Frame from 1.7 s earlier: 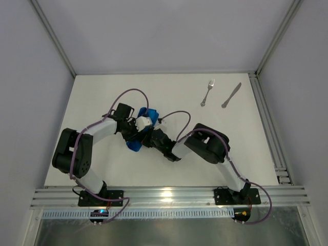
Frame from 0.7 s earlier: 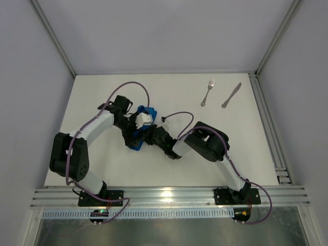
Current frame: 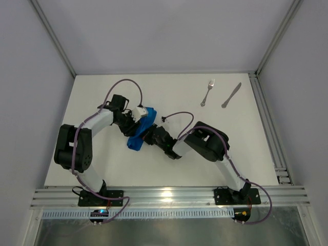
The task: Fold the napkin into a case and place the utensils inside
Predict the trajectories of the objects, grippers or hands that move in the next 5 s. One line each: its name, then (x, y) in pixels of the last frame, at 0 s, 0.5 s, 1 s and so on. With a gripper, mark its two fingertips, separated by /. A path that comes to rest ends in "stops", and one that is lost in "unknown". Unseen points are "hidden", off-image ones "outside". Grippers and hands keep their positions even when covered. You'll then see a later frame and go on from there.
blue cloth napkin: (142, 129) (142, 128) (143, 128) (143, 128) (143, 128) (144, 129) (146, 132) (148, 133) (150, 133) (152, 131) (154, 130)
robot's left gripper: (132, 130)/(134, 135) (135, 132)/(137, 137) (137, 132)/(139, 137) (138, 132)/(139, 139) (139, 131)/(139, 139) (140, 131)/(139, 139) (141, 134)/(140, 146) (143, 137)/(142, 149) (142, 141)/(141, 151) (144, 141)/(143, 148) (144, 139)/(143, 146)
robot's right gripper: (138, 133)/(138, 133) (138, 133)/(138, 133) (148, 139)/(148, 139) (155, 117)/(160, 119) (140, 107)/(147, 107) (151, 117)/(151, 117) (158, 121)/(158, 121) (159, 121)/(159, 121) (159, 121)/(159, 121) (159, 121)/(161, 121) (162, 118)/(171, 120)

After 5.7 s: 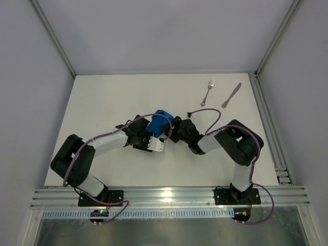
blue cloth napkin: (156, 129) (156, 128) (156, 127) (156, 128) (156, 128) (156, 128) (157, 128) (159, 128) (166, 130) (176, 132) (191, 134)
robot's left gripper: (145, 139)/(144, 146) (146, 137)/(144, 144) (146, 136)/(145, 143) (146, 137)/(144, 147) (145, 140)/(144, 145) (145, 139)/(145, 144) (145, 137)/(144, 147) (136, 129)/(138, 139) (133, 129)/(136, 138) (128, 127)/(132, 136) (126, 126)/(129, 134)
robot's right gripper: (160, 127)/(165, 133) (157, 126)/(161, 133) (158, 129)/(158, 130) (158, 131)/(158, 131) (157, 131)/(158, 132) (150, 134)/(152, 136) (152, 135)/(152, 135) (158, 136)/(158, 136) (166, 139)/(166, 139) (180, 138)/(181, 138) (198, 137)/(198, 137)

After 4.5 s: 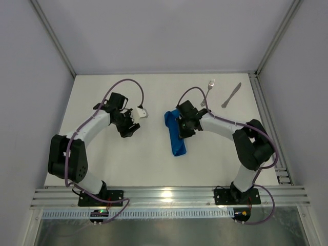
blue cloth napkin: (175, 132) (190, 134) (179, 137) (175, 138) (173, 139) (173, 139) (173, 139) (173, 140) (171, 141) (168, 140) (164, 140)
robot's left gripper: (128, 127)/(132, 136) (126, 126)/(129, 134) (123, 124)/(127, 132) (124, 119)/(128, 127) (123, 117)/(128, 125) (122, 115)/(127, 123) (146, 110)/(151, 118) (158, 115)/(162, 120) (156, 127)/(156, 127) (151, 129)/(151, 129) (146, 133)/(146, 133)
robot's right gripper: (180, 138)/(181, 138) (198, 137)/(198, 137) (183, 146)/(183, 146) (177, 150)/(179, 146) (169, 153)/(173, 144) (154, 156)/(163, 148) (177, 144)/(183, 143) (177, 149)/(180, 149) (175, 148)/(176, 148) (173, 140)/(175, 140) (174, 155)/(175, 155)

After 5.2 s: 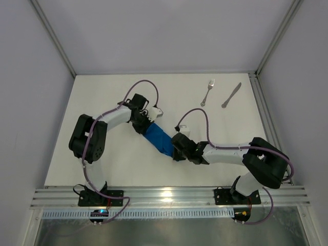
silver fork: (208, 93) (208, 93) (208, 93) (208, 93) (208, 93) (208, 93) (208, 93) (209, 94) (209, 95) (204, 102) (178, 103)
robot's left gripper: (145, 134)/(145, 134) (140, 135)/(141, 136) (137, 123)/(139, 125) (146, 130)/(147, 131) (145, 127)/(148, 132) (132, 90)/(145, 99) (117, 88)/(133, 95) (116, 93)/(132, 100) (119, 95)/(134, 102) (137, 106)/(147, 114) (157, 106)/(165, 114)
robot's right gripper: (173, 155)/(173, 155) (173, 153)/(173, 153) (171, 137)/(172, 137) (157, 137)/(158, 136) (159, 139)/(160, 139) (219, 80)/(234, 89) (209, 79)/(215, 82) (206, 96)/(210, 98) (209, 99)/(209, 99) (208, 106)/(208, 106) (173, 108)/(173, 108)

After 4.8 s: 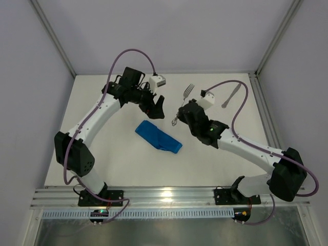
silver fork: (182, 105) (171, 102) (172, 101) (168, 113) hidden hidden hidden (176, 144) (173, 143) (172, 142) (171, 140)
robot's left gripper: (155, 107)/(164, 117) (158, 109)/(163, 115) (161, 115)/(161, 115) (157, 121)/(157, 121) (148, 139)/(148, 139) (148, 141)/(148, 141) (149, 141)/(149, 142) (140, 121)/(145, 125) (135, 121)/(141, 125) (138, 126)/(139, 126) (139, 126)/(139, 127)
robot's right gripper: (182, 108)/(182, 108) (169, 106)/(169, 106) (167, 104)/(167, 104) (171, 115)/(182, 114) (166, 134)/(168, 120) (163, 134)/(162, 128) (166, 137)/(166, 137) (176, 146)/(176, 146) (174, 148)/(174, 147) (172, 147)/(172, 147) (172, 145)/(172, 145)

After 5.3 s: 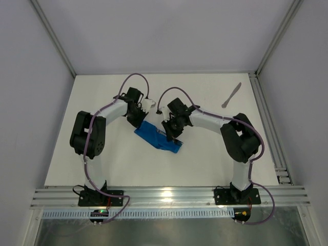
silver fork: (169, 137) (164, 135) stops
silver table knife: (232, 95) (232, 95) (232, 95) (232, 95) (232, 95) (232, 95) (232, 96) (233, 103) (221, 118) (201, 126) (188, 122)
robot's left gripper: (139, 128)/(139, 128) (140, 127)/(140, 127) (140, 127)/(140, 127) (140, 126)/(140, 126) (138, 123)/(141, 126) (135, 113)/(142, 119) (135, 113)/(141, 119) (135, 113)/(141, 119) (153, 125)/(158, 131) (176, 140)/(180, 148) (180, 134)/(187, 141)
robot's right gripper: (168, 141)/(168, 140) (164, 139)/(164, 139) (160, 138)/(161, 138) (159, 140)/(162, 137) (173, 111)/(183, 107) (226, 99)/(235, 103) (226, 100)/(233, 104) (230, 104)/(231, 105) (214, 129)/(214, 130) (207, 135)/(207, 135) (205, 133)/(205, 133)

